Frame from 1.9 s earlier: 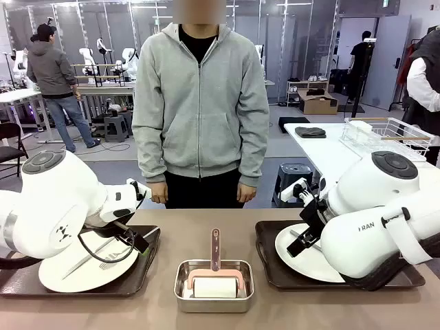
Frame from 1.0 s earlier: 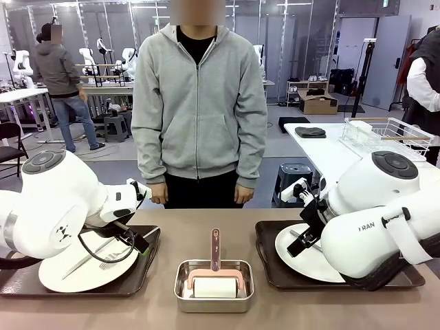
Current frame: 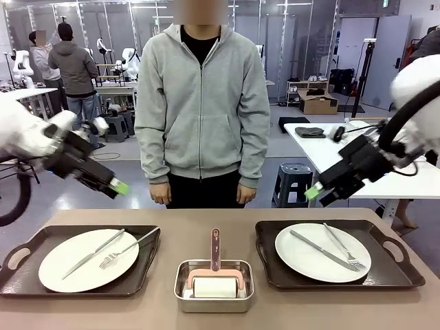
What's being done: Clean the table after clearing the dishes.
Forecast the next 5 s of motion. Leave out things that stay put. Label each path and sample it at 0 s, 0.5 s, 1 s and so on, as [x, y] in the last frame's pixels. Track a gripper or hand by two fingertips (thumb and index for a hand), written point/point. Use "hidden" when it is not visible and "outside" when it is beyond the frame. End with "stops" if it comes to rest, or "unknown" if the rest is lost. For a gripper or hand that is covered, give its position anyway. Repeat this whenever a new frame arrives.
dark brown tray: [78, 261] [78, 261] [78, 261] [78, 261] [78, 261] [84, 257] [115, 234] [205, 197] [284, 163] [313, 147] [323, 143]
white plate: [89, 261] [89, 261] [89, 261] [89, 261] [89, 261] [95, 256] [129, 232] [212, 194] [285, 159] [309, 144] [318, 140]
silver knife: [93, 254] [93, 254] [93, 254] [93, 254] [93, 254] [99, 250] [129, 228] [209, 192] [280, 160] [308, 145] [318, 142]
silver fork: [127, 250] [127, 250] [127, 250] [127, 250] [127, 250] [132, 246] [153, 225] [223, 187] [284, 154] [303, 140] [312, 137]
hand on the left: [170, 200]/[167, 204] [173, 200]/[170, 204] [177, 199]/[174, 202] [120, 198]/[122, 201] [70, 219]/[64, 223] [47, 233]/[34, 237] [73, 217]/[60, 221] [169, 196]/[160, 202] [259, 176]/[253, 183] [315, 160]/[310, 168] [331, 154]/[327, 161]
hand on the right: [238, 200]/[241, 204] [241, 201]/[245, 204] [246, 203]/[250, 206] [212, 198]/[213, 202] [175, 220]/[180, 225] [157, 235]/[164, 240] [181, 214]/[187, 219] [231, 179]/[237, 181] [274, 148]/[279, 147] outside outside
robot's left gripper: [129, 196]/[119, 197] [55, 173]/[64, 189] outside outside outside outside outside outside outside outside [40, 173]/[44, 188]
robot's right gripper: [320, 206]/[306, 200] [361, 190]/[358, 166] [436, 212]/[434, 182] outside stops

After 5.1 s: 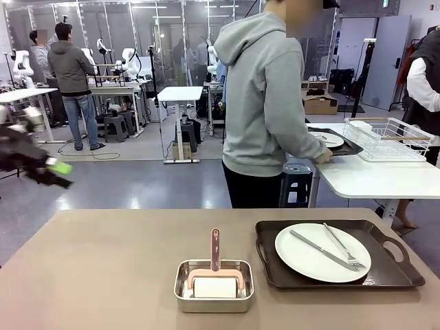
dark brown tray: [324, 142] [329, 148] stops
white plate: [320, 140] [323, 145] [325, 146] stops
silver knife: [319, 142] [322, 147] [323, 147] [324, 146] [323, 146] [322, 145] [320, 135] [320, 115] [328, 107] [347, 108] [355, 115]
silver fork: [313, 137] [319, 142] stops
dark grey cloth: [310, 132] [310, 132] hidden hidden hidden hidden [317, 113] [325, 111] [326, 109] [314, 112] [306, 115]
hand on the left: [332, 153]/[328, 159] [329, 156]/[324, 162] [331, 152]/[331, 155] [335, 144]/[340, 143] [324, 144]/[330, 143] [316, 147]/[321, 146] [321, 134]/[324, 134] [321, 110]/[321, 116] [324, 101]/[323, 107] [348, 99]/[349, 104] [359, 108]/[361, 112]
robot's left gripper: [64, 172]/[67, 185] [133, 202]/[133, 203] [139, 206]/[139, 206] [147, 208]/[151, 205] [185, 214]/[190, 213] [198, 222]/[204, 224] [211, 230]/[216, 232] [215, 240]/[218, 243] [213, 243]/[216, 248] [216, 245]/[219, 250] [216, 252]/[217, 254]

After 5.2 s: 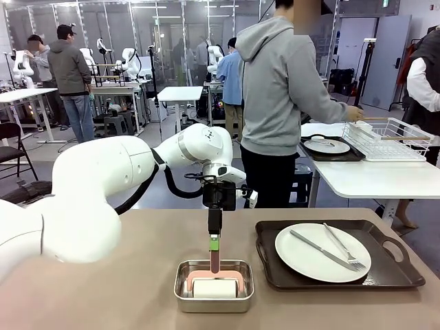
silver knife: [356, 120] [355, 129] stops
silver fork: [322, 143] [322, 143] [321, 142] [321, 135] [325, 122] [327, 119] [327, 114] [341, 104] [361, 102] [358, 115] [355, 128]
pink lint roller: [215, 270] [215, 262] [209, 226] [183, 182] [152, 197] [138, 225] [136, 245] [137, 244] [140, 239] [140, 243] [140, 247]
dark grey cloth: [304, 116] hidden hidden hidden [319, 126] [326, 124] [324, 119] [315, 117] [309, 120] stops
hand on the left: [360, 114]/[363, 118] [327, 140]/[333, 138] [313, 143]/[318, 143] [320, 136]/[326, 134] [326, 120]/[329, 123] [326, 114]/[327, 119] [326, 108]/[327, 114] [342, 100]/[343, 105] [362, 102]/[364, 107] [360, 116]/[362, 121] [358, 130]/[361, 134]
robot's left gripper: [216, 253]/[217, 254] [217, 252]/[217, 252] [211, 209]/[210, 210] [183, 162]/[178, 164] [154, 179]/[147, 180] [134, 212]/[126, 213] [131, 225]/[124, 228] [130, 228]/[123, 231] [135, 220]/[130, 223] [133, 223]/[128, 227] [130, 231]/[126, 235]

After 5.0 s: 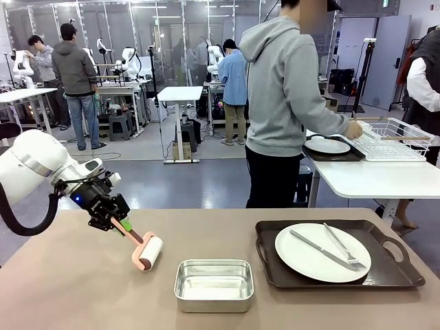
white plate: [327, 146] [327, 146] [324, 138] [320, 127] [316, 126] [315, 124] [322, 123] [349, 114] [402, 94] [405, 121] [408, 126]
pink lint roller: [140, 247] [129, 250] [109, 250] [82, 250] [50, 250] [24, 248] [24, 230] [25, 214] [25, 215] [25, 215] [51, 209]
dark grey cloth: [309, 121] [312, 123] [311, 121] [316, 115] [321, 115] [323, 116] [320, 117] [320, 117] [314, 126] hidden [307, 129]
hand on the left: [358, 130]/[361, 134] [329, 148]/[332, 152] [328, 137]/[326, 143] [323, 123]/[321, 130] [318, 122]/[317, 129] [316, 122]/[314, 128] [322, 121]/[321, 127] [346, 114]/[347, 120] [398, 101]/[400, 107] [413, 115]/[418, 117] [415, 122]/[423, 119]
robot's left gripper: [130, 231]/[126, 235] [118, 236]/[114, 240] [97, 237]/[94, 241] [67, 237]/[63, 241] [31, 236]/[25, 239] [13, 235]/[6, 237] [14, 210]/[7, 212] [19, 196]/[12, 197] [17, 198]/[9, 199] [17, 198]/[10, 199] [34, 195]/[27, 196]

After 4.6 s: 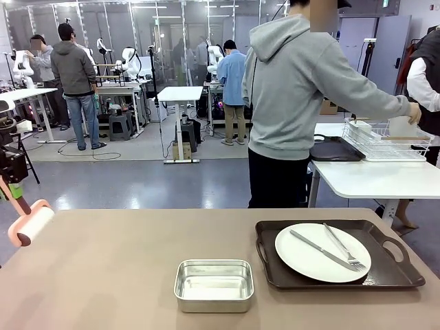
pink lint roller: [25, 215] [58, 208] [113, 196] [184, 204] [208, 225] [209, 232] [209, 237] [209, 245] [208, 256] stops
hand on the left: [413, 120]/[419, 121] [415, 122]/[423, 119] [347, 150]/[350, 154] [286, 166]/[283, 170] [284, 168]/[280, 171] outside outside [179, 187]/[175, 191] [191, 187]/[188, 191] [189, 190]/[186, 194] [164, 197]/[162, 201]
hand on the right: outside outside [304, 122]/[309, 124] [301, 123]/[306, 124] [301, 121]/[308, 121] [297, 132]/[303, 132] [292, 146]/[298, 147] [270, 173]/[273, 177] [260, 186]/[264, 190] [255, 194]/[259, 197] [252, 195]/[256, 197]
robot's left gripper: [17, 198]/[10, 199] [46, 191]/[39, 192] [106, 178]/[101, 176] [183, 188]/[181, 183] [209, 217]/[210, 211] [208, 227]/[209, 222] [208, 228]/[209, 223] [208, 236]/[209, 231] [210, 248]/[211, 243] [209, 250]/[210, 244] [208, 247]/[211, 228]

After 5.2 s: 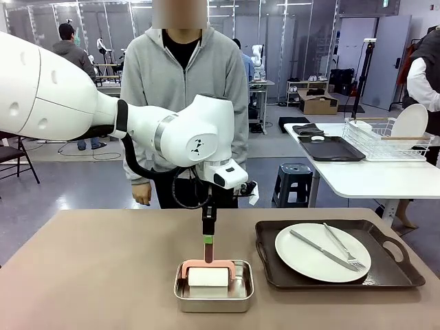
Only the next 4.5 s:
hand on the left: [149, 201]/[148, 205] [165, 201]/[163, 206] [171, 203]/[169, 207] stops
hand on the right: outside [232, 201]/[235, 204] [241, 204]/[244, 207] stops
robot's left gripper: [209, 242]/[211, 228] [207, 242]/[210, 220] [207, 242]/[209, 221] [207, 242]/[210, 221] [204, 236]/[203, 219] [108, 193]/[103, 197] [10, 192]/[11, 210] outside stops

